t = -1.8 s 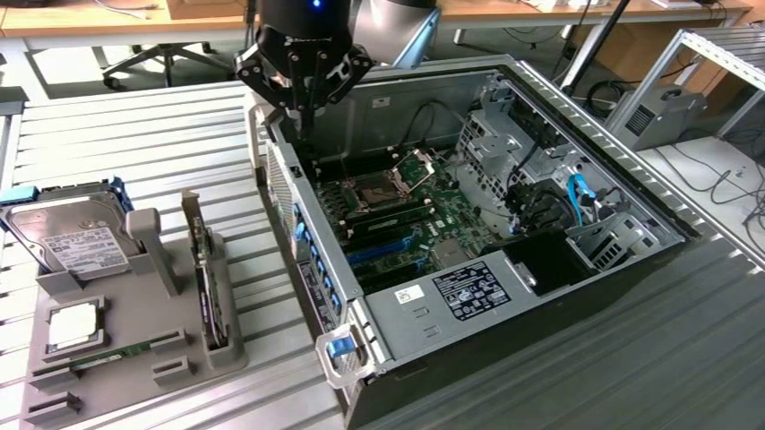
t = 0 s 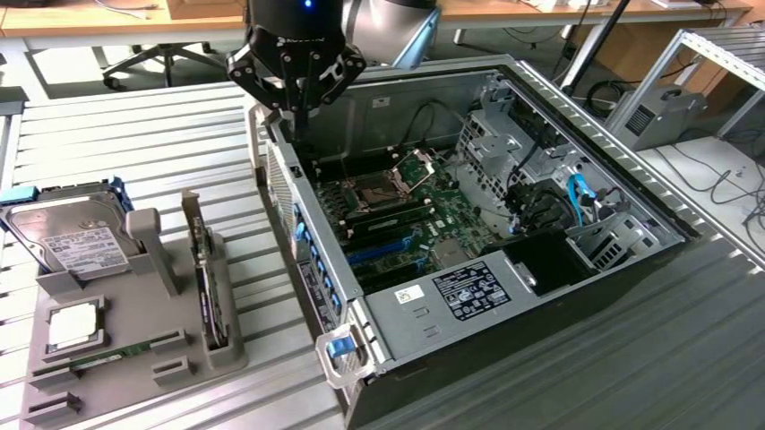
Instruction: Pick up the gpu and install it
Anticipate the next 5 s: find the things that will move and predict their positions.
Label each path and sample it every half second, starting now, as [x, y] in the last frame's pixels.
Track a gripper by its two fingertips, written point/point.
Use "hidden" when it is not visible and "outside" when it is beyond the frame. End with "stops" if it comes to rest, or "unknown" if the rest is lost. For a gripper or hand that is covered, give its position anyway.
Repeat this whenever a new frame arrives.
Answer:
gripper: [300, 134]/[300, 134] [298, 135]/[298, 135] [297, 135]/[296, 135] [295, 135]/[295, 135] [294, 136]/[293, 136] [292, 136]/[291, 136] [290, 136]/[289, 136] [288, 136]/[288, 137] stops

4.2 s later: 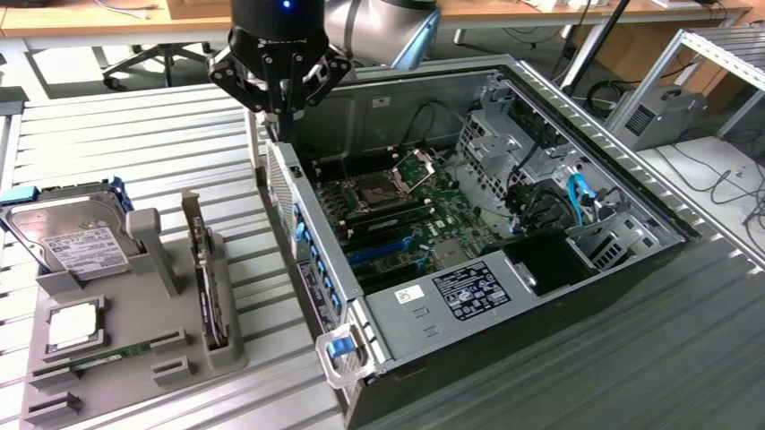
gripper: [286, 137]/[285, 137] [284, 137]/[284, 137] [283, 137]/[282, 137] [281, 138]/[280, 138] [280, 138]/[279, 138] [278, 138]/[278, 138] [276, 138]/[276, 139] [275, 139]/[274, 139] stops

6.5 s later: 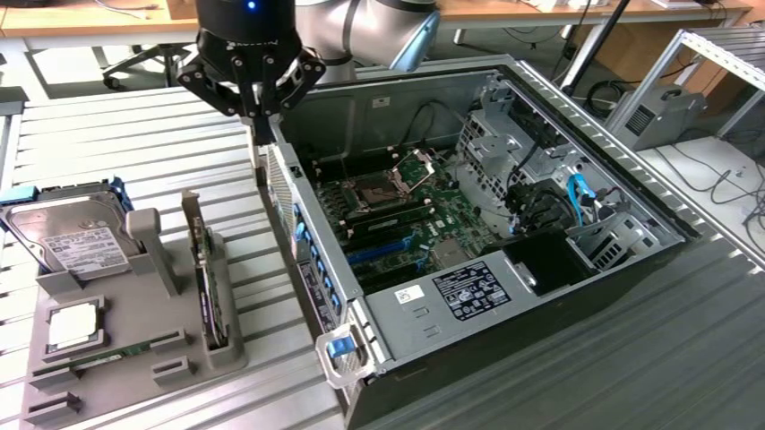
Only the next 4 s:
gripper: [262, 141]/[262, 141] [260, 141]/[259, 141] [257, 142]/[257, 142] [254, 142]/[254, 142] [251, 143]/[250, 143] [247, 143]/[247, 143] stops

